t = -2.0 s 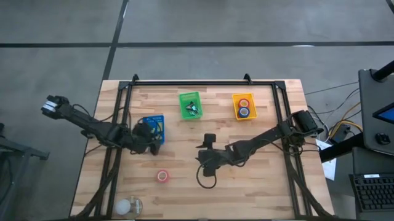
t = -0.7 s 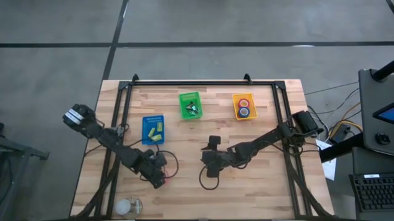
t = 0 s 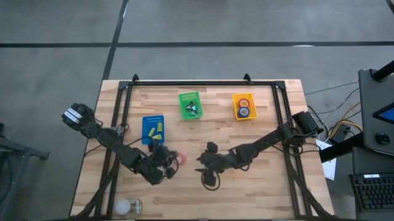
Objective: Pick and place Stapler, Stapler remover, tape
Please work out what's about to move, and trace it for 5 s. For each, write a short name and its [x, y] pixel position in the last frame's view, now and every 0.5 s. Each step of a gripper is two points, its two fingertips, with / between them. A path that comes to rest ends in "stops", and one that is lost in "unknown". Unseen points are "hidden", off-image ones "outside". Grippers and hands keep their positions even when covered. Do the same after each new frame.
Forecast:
pink-red tape roll: [180, 159] [181, 153] [181, 147] [185, 141] [203, 125] [228, 106] [239, 101] hidden [246, 101] stops
robot's left gripper: [178, 155]/[179, 157] [177, 141]/[179, 142] [177, 140]/[178, 141] [176, 139]/[179, 142] [175, 137]/[180, 143] [175, 137]/[180, 143] [175, 137]/[180, 143] [175, 137]/[180, 142] [175, 137]/[180, 142] [175, 135]/[180, 140] [196, 142]/[196, 142]
robot's right gripper: [196, 169]/[197, 160] [187, 158]/[190, 149] [181, 152]/[184, 142] [182, 147]/[183, 143] [199, 132]/[201, 128] [230, 104]/[233, 101] [238, 99]/[241, 98] [239, 102]/[242, 100] [246, 101]/[252, 98] [243, 102]/[248, 99] [229, 125]/[229, 125]

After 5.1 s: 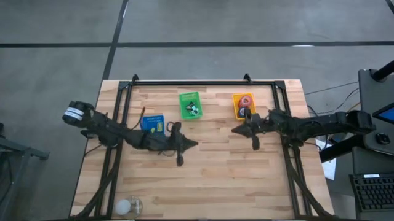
robot's left gripper: [199, 143]/[199, 143] [177, 131]/[177, 131] [163, 128]/[163, 128] [160, 127]/[160, 127] [155, 123]/[155, 123] stops
robot's right gripper: [230, 129]/[230, 129] [240, 134]/[240, 134] [247, 133]/[247, 133] [250, 134]/[250, 134] stops

